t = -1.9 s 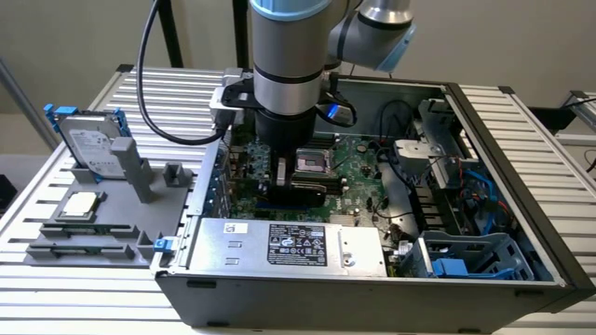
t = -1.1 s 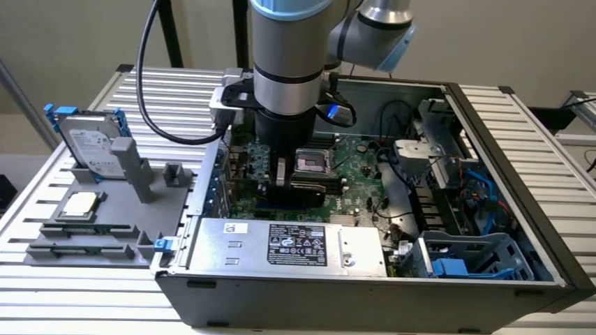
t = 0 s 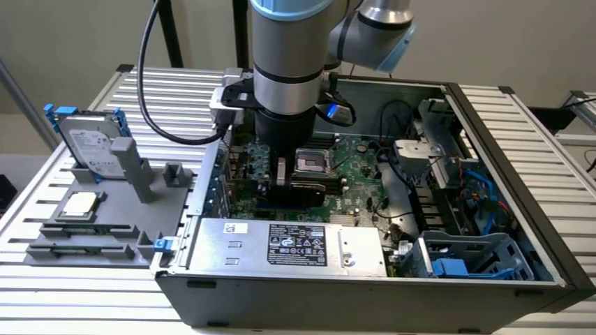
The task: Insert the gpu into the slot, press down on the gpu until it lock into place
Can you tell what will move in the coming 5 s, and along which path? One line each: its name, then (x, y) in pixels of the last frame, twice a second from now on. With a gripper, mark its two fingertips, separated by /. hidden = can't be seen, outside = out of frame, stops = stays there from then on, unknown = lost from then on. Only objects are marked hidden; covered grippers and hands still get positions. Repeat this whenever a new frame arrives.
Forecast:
gripper: (281, 184)/(281, 192) (281, 184)/(281, 192) (281, 184)/(281, 192) (281, 184)/(280, 192) (280, 184)/(280, 192) (281, 185)/(280, 193) (281, 185)/(280, 193) (281, 184)/(280, 193) (280, 174)/(280, 189) (280, 167)/(279, 182) (280, 167)/(279, 182)

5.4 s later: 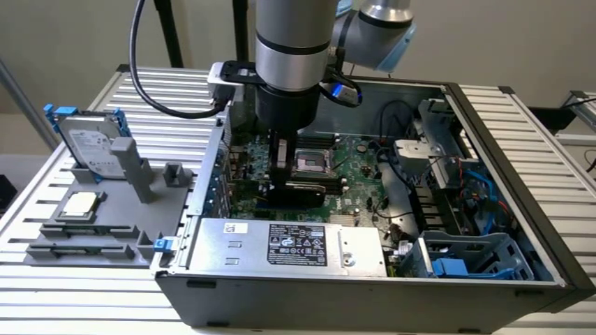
gripper: (280, 167)/(279, 182) (280, 167)/(279, 182) (280, 167)/(279, 182) (280, 167)/(279, 182) (280, 165)/(279, 180) (280, 169)/(279, 175) (280, 175)/(280, 175) (279, 179)/(279, 179) (279, 181)/(279, 181) (278, 179)/(278, 180) (272, 179)/(272, 179)

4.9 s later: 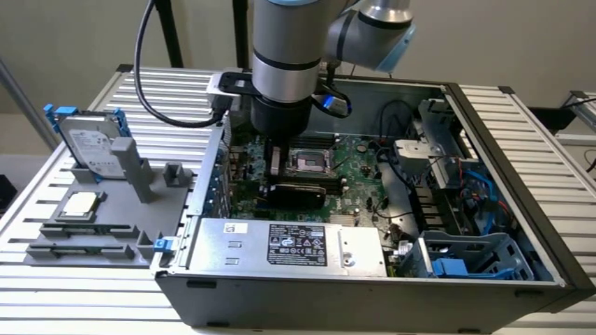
gripper: (273, 179)/(273, 179) (266, 178)/(266, 179) (261, 177)/(261, 178) (257, 176)/(257, 176) (252, 175)/(252, 176) (250, 174)/(250, 174) (246, 175)/(246, 175) (244, 174)/(244, 175) (243, 173)/(243, 173) stops

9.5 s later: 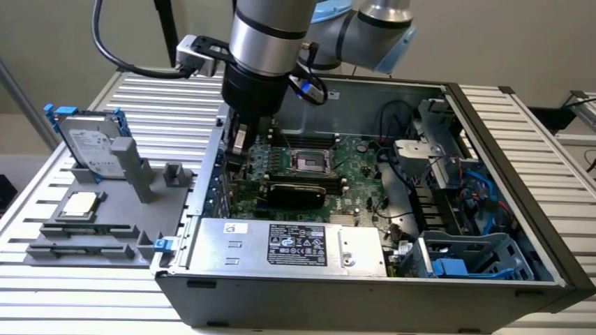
gripper: (234, 167)/(234, 168) (234, 167)/(234, 168) (233, 167)/(233, 167) (233, 167)/(233, 167) (232, 166)/(232, 167) (232, 166)/(232, 166) (232, 166)/(232, 167) (232, 167)/(232, 167) (234, 164)/(234, 165) (240, 162)/(240, 163) (250, 163)/(250, 164)

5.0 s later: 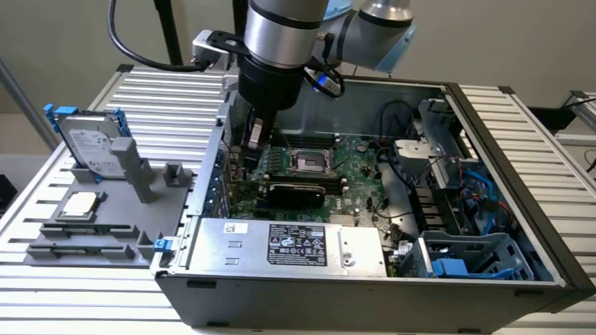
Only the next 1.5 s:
gripper: (250, 163)/(250, 164) (262, 165)/(262, 165) (274, 166)/(274, 166) (282, 166)/(282, 166)

